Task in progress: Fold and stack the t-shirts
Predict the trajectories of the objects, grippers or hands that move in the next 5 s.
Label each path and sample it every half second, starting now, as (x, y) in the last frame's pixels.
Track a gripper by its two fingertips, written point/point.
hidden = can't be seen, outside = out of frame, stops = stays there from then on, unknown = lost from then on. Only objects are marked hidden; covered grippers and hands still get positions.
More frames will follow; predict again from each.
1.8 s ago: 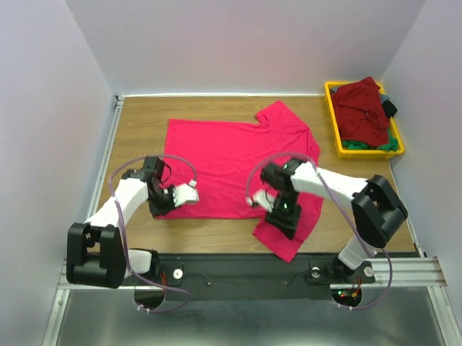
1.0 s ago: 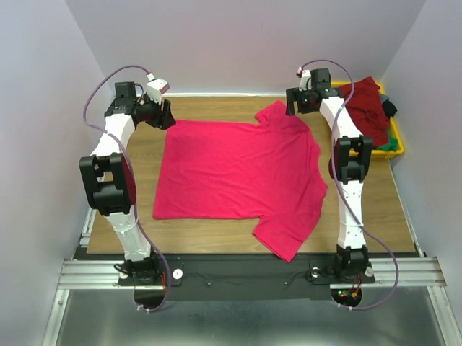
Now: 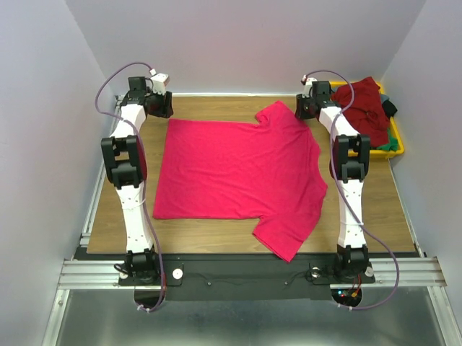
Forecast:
robot's left gripper: (162, 110)/(173, 113) (168, 118)/(176, 120) (172, 127)/(173, 127) (170, 127)/(176, 129) (169, 126)/(176, 129) (166, 120)/(176, 124) (166, 118)/(177, 122) (169, 117)/(176, 119) (173, 120)/(174, 121) (175, 120)/(175, 120) (170, 114)/(170, 114)
robot's right gripper: (295, 117)/(299, 116) (295, 120)/(295, 120) (299, 136)/(300, 136) (297, 122)/(307, 122) (291, 114)/(300, 115) (293, 113)/(293, 113) (292, 113)/(292, 113) (293, 103)/(293, 103) (293, 96)/(293, 96) (296, 83)/(296, 83) (300, 73)/(300, 73)

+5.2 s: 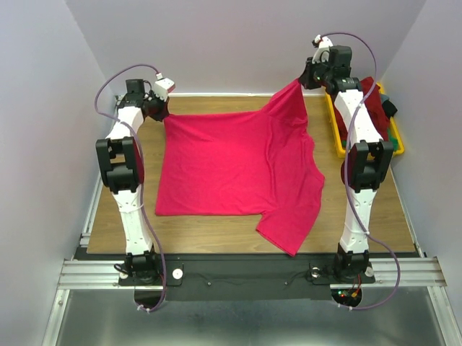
pink t-shirt: (247, 167) (247, 169) (247, 169) (246, 176) (246, 181) stops
robot's left gripper: (169, 114)/(169, 114) (166, 121)/(166, 121) (164, 120)/(164, 120) (164, 127)/(164, 127) (165, 141)/(165, 141) (164, 148)/(164, 148) (166, 157)/(168, 161) (155, 129)/(161, 138) (163, 134)/(170, 140) (164, 135)/(172, 140) (169, 140)/(169, 140)
robot's right gripper: (299, 79)/(299, 79) (296, 91)/(296, 91) (298, 94)/(298, 94) (301, 109)/(301, 109) (302, 133)/(302, 133) (298, 163)/(298, 163) (296, 174)/(302, 172) (301, 131)/(310, 129) (303, 137)/(310, 136) (303, 136)/(307, 136) (306, 137)/(306, 137)

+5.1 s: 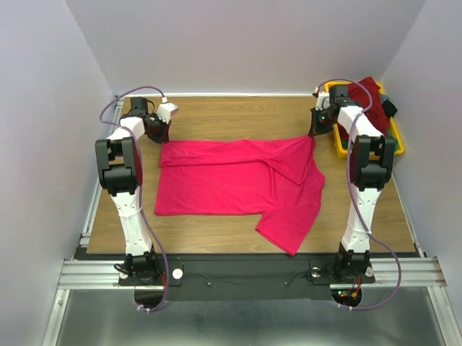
pink t-shirt: (246, 184) (245, 173) stops
robot's left gripper: (168, 140)/(168, 140) (162, 137)/(162, 137) (154, 131)/(161, 134) (154, 147)/(159, 150) (158, 183)/(159, 183) (153, 147)/(159, 152) (159, 140)/(165, 142) (167, 138)/(173, 141) stops
robot's right gripper: (310, 135)/(310, 135) (312, 129)/(312, 129) (306, 127)/(320, 127) (310, 149)/(317, 149) (309, 179)/(314, 179) (309, 155)/(317, 153) (297, 153)/(303, 153) (288, 159)/(294, 158) (283, 147)/(289, 146) (280, 153)/(280, 153) (277, 168)/(277, 168)

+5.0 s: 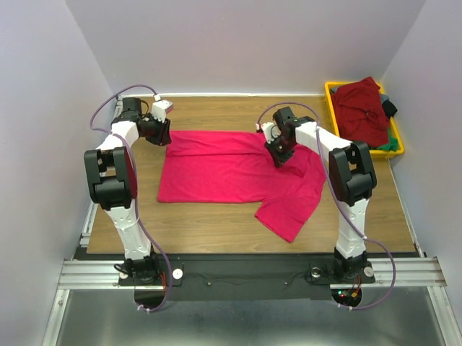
pink t-shirt: (246, 173) (247, 174) (247, 174) (248, 175) (248, 175) (248, 175) (248, 175) (245, 174) (236, 171) stops
robot's left gripper: (166, 139)/(171, 141) (168, 142)/(173, 145) (174, 153)/(175, 154) (164, 147)/(168, 151) (166, 150)/(170, 154) (167, 155)/(171, 158) (172, 141)/(176, 144) (170, 148)/(172, 150) (159, 145)/(165, 148) (151, 168)/(158, 174) (149, 182)/(156, 189)
robot's right gripper: (277, 167)/(277, 167) (283, 166)/(283, 166) (281, 166)/(284, 163) (287, 158)/(293, 152) (286, 154)/(287, 154) (277, 167)/(280, 166) (289, 154)/(295, 151) (293, 155)/(300, 152) (291, 153)/(303, 147) (303, 184)/(309, 177) (303, 197)/(307, 190)

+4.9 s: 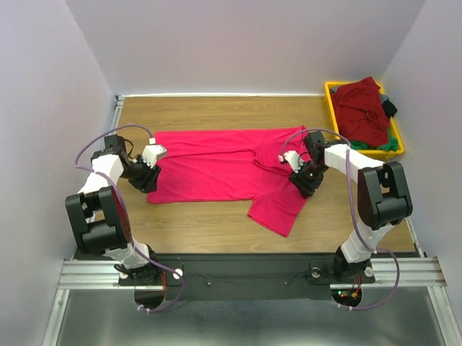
pink t-shirt: (236, 171) (237, 170) (240, 174) (242, 178) (242, 173) (244, 167) (243, 164) stops
robot's left gripper: (150, 183)/(156, 189) (147, 188)/(153, 197) (154, 194)/(158, 205) (155, 201)/(155, 201) (151, 184)/(151, 184) (153, 167)/(153, 167) (158, 165)/(158, 165) (155, 157)/(159, 162) (155, 157)/(159, 162) (158, 154)/(162, 160) (230, 190)/(228, 201)
robot's right gripper: (303, 197)/(308, 190) (308, 193)/(308, 193) (311, 200)/(311, 200) (313, 205)/(313, 205) (312, 191)/(312, 191) (310, 177)/(310, 177) (305, 174)/(308, 170) (299, 180)/(306, 169) (285, 214)/(291, 201) (287, 206)/(287, 206) (284, 208)/(284, 208)

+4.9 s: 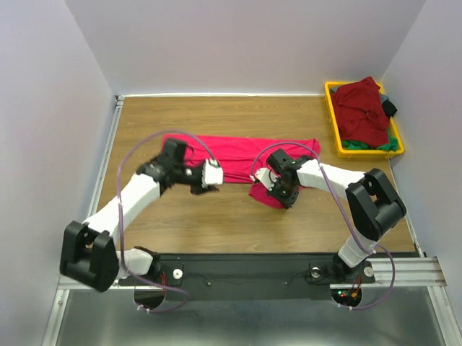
robot's left gripper: (219, 177)/(218, 188) (246, 196)/(243, 205) (252, 190)/(248, 197) (255, 185)/(255, 185) (256, 141)/(256, 141) (252, 144)/(252, 144) (247, 139)/(248, 144) (196, 119)/(201, 126) (165, 149)/(172, 154) (167, 163)/(171, 165) (159, 179)/(160, 179)
robot's right gripper: (285, 207)/(285, 207) (284, 208)/(284, 208) (284, 209)/(284, 209) (284, 187)/(284, 187) (287, 147)/(287, 147) (286, 143)/(286, 143) (283, 139)/(289, 133) (313, 150)/(322, 146) (305, 165)/(312, 164) (312, 179)/(312, 179) (323, 189)/(323, 189)

